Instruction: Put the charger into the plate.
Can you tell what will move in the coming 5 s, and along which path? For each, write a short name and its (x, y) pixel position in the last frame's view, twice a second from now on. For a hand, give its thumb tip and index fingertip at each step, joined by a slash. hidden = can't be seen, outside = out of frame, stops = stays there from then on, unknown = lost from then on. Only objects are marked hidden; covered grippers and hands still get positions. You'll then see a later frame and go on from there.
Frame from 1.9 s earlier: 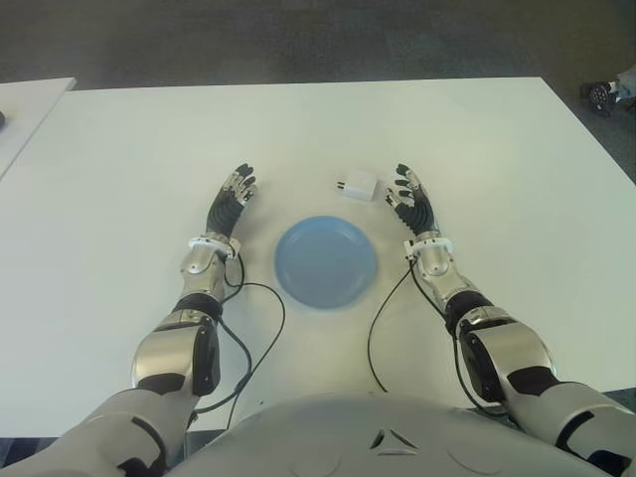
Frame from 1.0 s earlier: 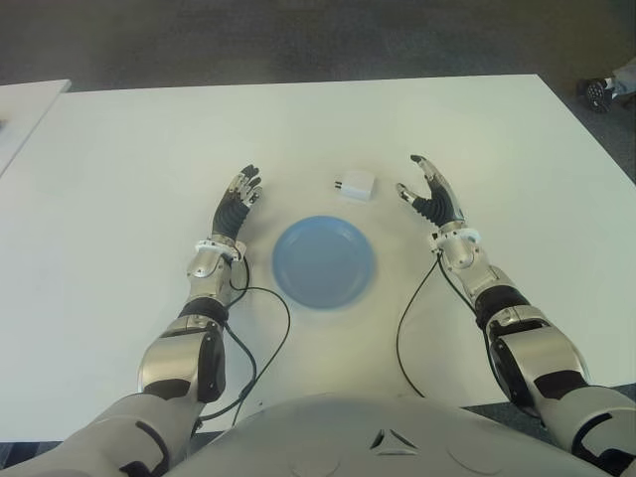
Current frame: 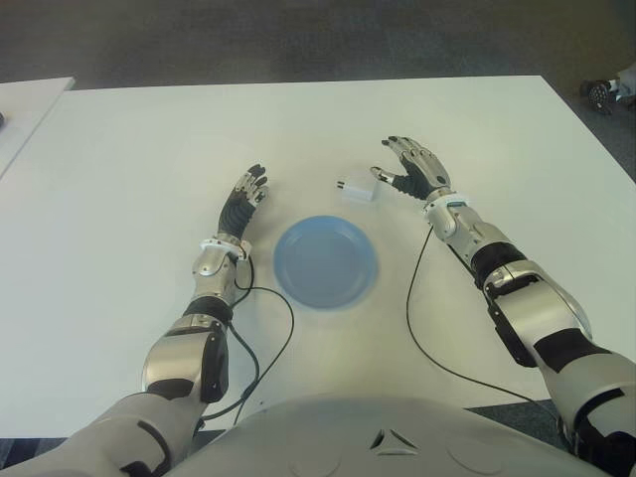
right robot hand: (372, 169)/(383, 142) (362, 171)/(372, 145) (357, 188)/(366, 166) (356, 191)/(366, 169) (354, 195)/(366, 171) (352, 199)/(366, 173) (350, 204)/(365, 175) (351, 209)/(366, 177) (352, 209)/(370, 179) (355, 208)/(372, 180) (357, 207)/(374, 181)

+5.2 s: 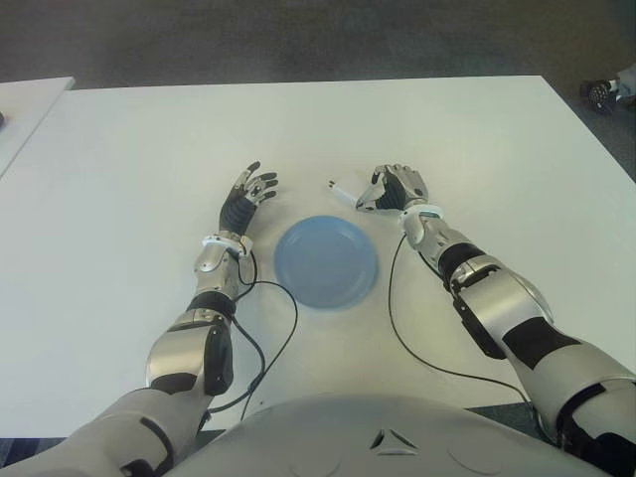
right robot hand: (357, 207)/(374, 181) (366, 203)/(383, 179) (375, 197)/(392, 173) (382, 182)/(399, 154) (377, 184)/(388, 145) (366, 182)/(377, 146) (355, 182)/(365, 148) (343, 177)/(358, 145) (336, 170)/(356, 142) (333, 169)/(355, 144) (333, 172)/(356, 148)

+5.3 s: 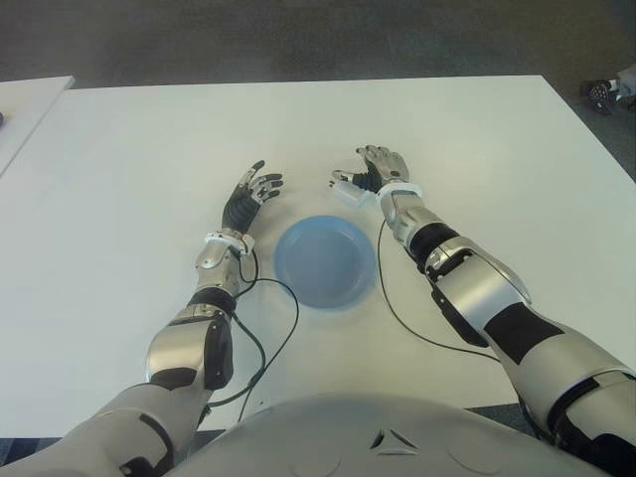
right robot hand: (333, 174)/(357, 150) (334, 182)/(357, 158) (335, 190)/(358, 166) (336, 197)/(359, 172) (335, 199)/(358, 173) (335, 200)/(358, 173) (335, 207)/(360, 177) stops

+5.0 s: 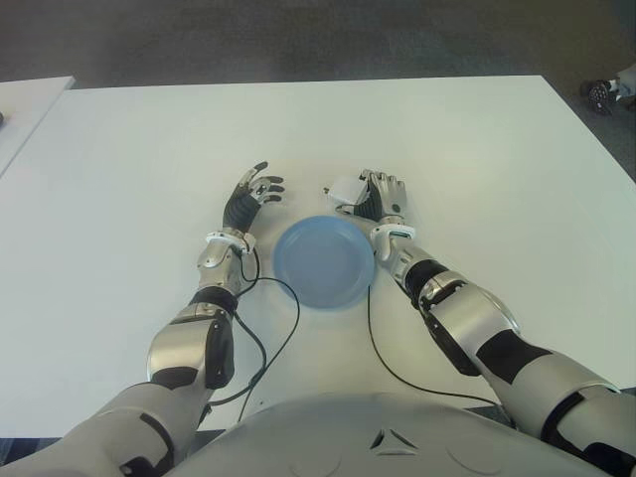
white charger: (347, 191) (370, 160) (381, 127) (382, 124) (380, 128) (364, 157) (342, 194) (327, 222) (327, 233) (329, 240) (318, 237)
right robot hand: (336, 209)/(361, 178) (351, 178)/(378, 145) (361, 148)/(386, 106) (363, 147)/(386, 101) (360, 152)/(383, 105) (348, 181)/(364, 134) (331, 220)/(338, 171) (320, 249)/(320, 199) (320, 260)/(319, 208) (321, 263)/(315, 203) (322, 257)/(312, 190)

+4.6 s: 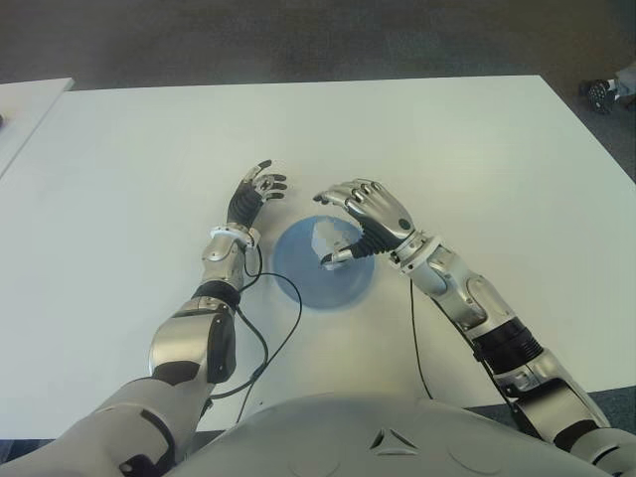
white charger: (330, 241) (313, 236) (299, 237) (307, 250) stops
left robot hand: (270, 178)/(269, 161) (270, 179)/(270, 161) (271, 179)/(272, 163) (272, 180)/(273, 163) (272, 180)/(272, 162) (270, 180)/(270, 161) (267, 180)/(267, 162) (262, 180)/(258, 161) stops
right robot hand: (321, 262)/(314, 199) (322, 255)/(312, 186) (324, 249)/(315, 185) (342, 212)/(349, 151) (369, 186)/(394, 139) (381, 189)/(407, 154) (391, 184)/(417, 157) stops

